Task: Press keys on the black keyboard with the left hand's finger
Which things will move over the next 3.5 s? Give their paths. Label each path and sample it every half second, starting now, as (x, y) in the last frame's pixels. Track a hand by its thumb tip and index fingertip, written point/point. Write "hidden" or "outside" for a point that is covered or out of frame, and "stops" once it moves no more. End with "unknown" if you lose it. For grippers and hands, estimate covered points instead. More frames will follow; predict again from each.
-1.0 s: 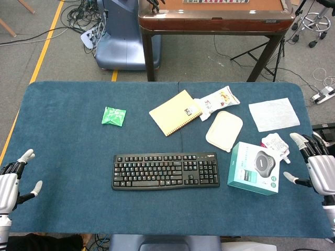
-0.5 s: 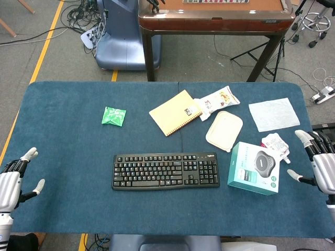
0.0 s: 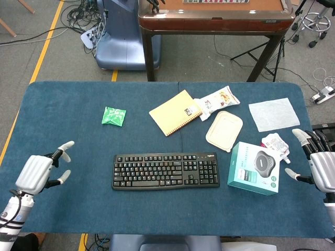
left robot hand: (69, 171)/(73, 143) (98, 171)/(112, 157) (119, 178)/(136, 167) (126, 178)/(141, 168) (127, 178)/(141, 168) (124, 176)/(139, 165) (107, 164)/(117, 147) (75, 157)/(75, 129)

